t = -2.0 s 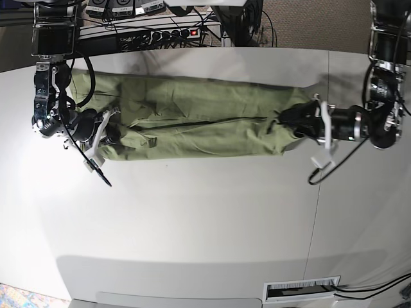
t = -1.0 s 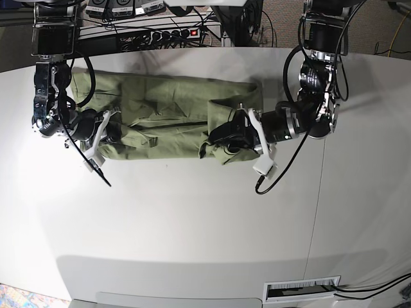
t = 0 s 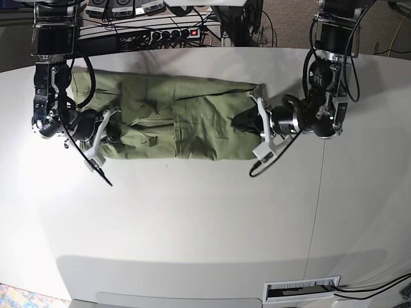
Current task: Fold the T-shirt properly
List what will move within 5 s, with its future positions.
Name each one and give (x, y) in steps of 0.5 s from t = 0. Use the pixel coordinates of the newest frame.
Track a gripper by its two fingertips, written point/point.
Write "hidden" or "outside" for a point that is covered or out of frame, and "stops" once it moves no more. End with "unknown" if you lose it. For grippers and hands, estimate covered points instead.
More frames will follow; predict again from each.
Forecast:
robot's left gripper: (233, 126)/(233, 126) (231, 127)/(230, 126) (243, 127)/(243, 127) stops
robot's right gripper: (115, 130)/(115, 130) (85, 139)/(81, 141) (84, 116)/(75, 119) (92, 109)/(84, 110) (92, 118)/(84, 119) (99, 118)/(91, 120) (82, 117)/(73, 119) (101, 111)/(92, 113) (101, 109)/(90, 111) (88, 115)/(78, 117) (88, 112)/(78, 114)

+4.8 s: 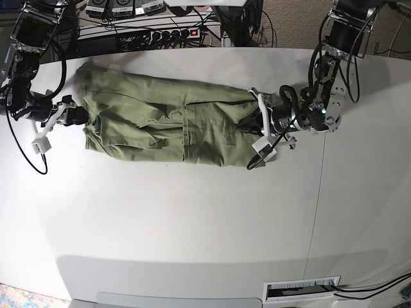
olive green T-shirt: (172, 120) (172, 120) (172, 120) (174, 120) (174, 120) (175, 121) (178, 124) (181, 126) (188, 127) (192, 128) (197, 128)
robot's left gripper: (242, 127)/(242, 127) (242, 127)/(242, 127) (242, 127)/(242, 127) (242, 127)/(242, 127) (242, 127)/(242, 127) (218, 121)/(218, 120) (193, 115)/(193, 114) (193, 113)/(193, 113) (196, 117)/(196, 117) (204, 122)/(204, 122) (199, 123)/(199, 123)
robot's right gripper: (86, 112)/(76, 114) (93, 112)/(83, 113) (100, 115)/(92, 114) (117, 117)/(109, 116) (131, 113)/(130, 113) (83, 130)/(82, 130) (99, 144)/(98, 144) (172, 147)/(171, 148) (192, 143)/(191, 144) (193, 138)/(193, 139) (203, 134)/(201, 135)

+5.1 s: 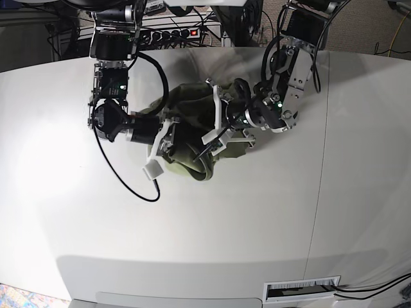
olive green T-shirt: (198, 128) (200, 130) (208, 130) (217, 129) (227, 128) (238, 127) (245, 126) stops
robot's left gripper: (199, 123)/(199, 122) (201, 113)/(201, 113) (201, 114)/(200, 114) (235, 131)/(235, 131) (258, 118)/(258, 118) (261, 118)/(260, 117) (264, 119)/(264, 119) (276, 127)/(276, 127) (275, 110)/(274, 109) (257, 119)/(256, 119) (254, 110)/(253, 110)
robot's right gripper: (207, 133)/(206, 134) (212, 143)/(211, 144) (226, 141)/(224, 142) (225, 145)/(224, 146) (237, 144)/(236, 145) (264, 130)/(263, 131) (269, 143)/(265, 154) (263, 143)/(260, 154) (196, 169)/(191, 175) (189, 144)/(189, 145) (214, 124)/(214, 124)

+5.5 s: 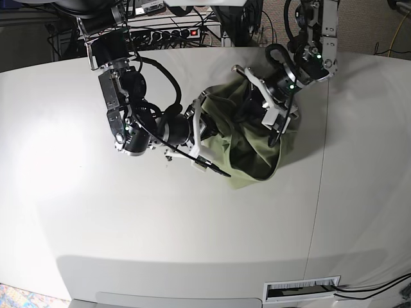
olive green T-shirt: (249, 127) (249, 127) (249, 127) (249, 127) (249, 127) (249, 127) (249, 127) (249, 128) (250, 128) (260, 126) (264, 124)
robot's left gripper: (233, 122)/(233, 121) (256, 121)/(255, 121) (243, 117)/(234, 111) (250, 114)/(241, 108) (251, 119)/(238, 111) (237, 116)/(223, 108) (232, 116)/(231, 116) (241, 123)/(241, 123) (275, 113)/(275, 113) (297, 110)/(296, 110) (296, 99)/(295, 98)
robot's right gripper: (214, 121)/(213, 122) (213, 121)/(213, 121) (213, 121)/(212, 121) (213, 121)/(212, 121) (213, 121)/(212, 121) (213, 121)/(212, 121) (213, 121)/(212, 121) (206, 123)/(205, 123) (206, 123)/(206, 124) (207, 118)/(206, 119) (194, 114)/(193, 114)

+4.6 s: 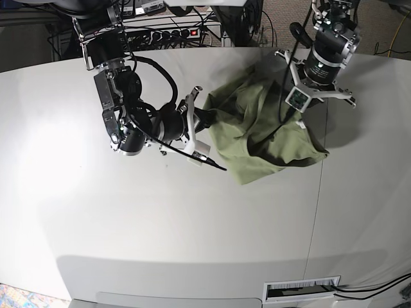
olive green T-shirt: (262, 125) (265, 123) (266, 121) (267, 121) (267, 121) (267, 121) (267, 121) (266, 121) stops
robot's left gripper: (299, 111)/(298, 110) (302, 97)/(297, 95) (300, 110)/(284, 101) (268, 96)/(255, 88) (254, 97)/(238, 86) (261, 97)/(244, 87) (263, 97)/(248, 89) (269, 104)/(267, 103) (258, 73)/(257, 71) (276, 99)/(269, 91) (267, 101)/(265, 100)
robot's right gripper: (205, 114)/(205, 114) (190, 114)/(189, 115) (214, 138)/(213, 139) (224, 150)/(223, 150) (224, 150)/(224, 150) (225, 149)/(225, 150) (225, 150)/(225, 150) (224, 150)/(223, 150) (225, 147)/(225, 147) (226, 160)/(226, 160) (244, 169)/(243, 170)

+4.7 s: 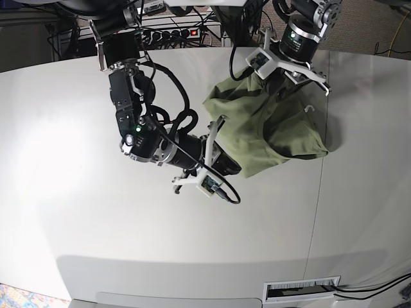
olive green T-shirt: (267, 119) (268, 117) (267, 115) (264, 110) (274, 117) (290, 133) (296, 141) (296, 142) (296, 142) (298, 147) (303, 161)
robot's left gripper: (277, 102)/(269, 94) (253, 115)/(252, 115) (239, 97)/(238, 96) (226, 74)/(225, 74) (265, 82)/(264, 82) (318, 102)/(318, 101) (339, 134)/(339, 133) (337, 155)/(336, 154) (319, 154)/(318, 154) (279, 136)/(278, 135) (294, 146)/(294, 145)
robot's right gripper: (232, 163)/(231, 164) (251, 169)/(250, 169) (260, 196)/(260, 196) (255, 189)/(255, 189) (255, 157)/(255, 157) (236, 146)/(235, 146) (241, 139)/(241, 139) (222, 149)/(222, 149) (195, 173)/(195, 173) stops

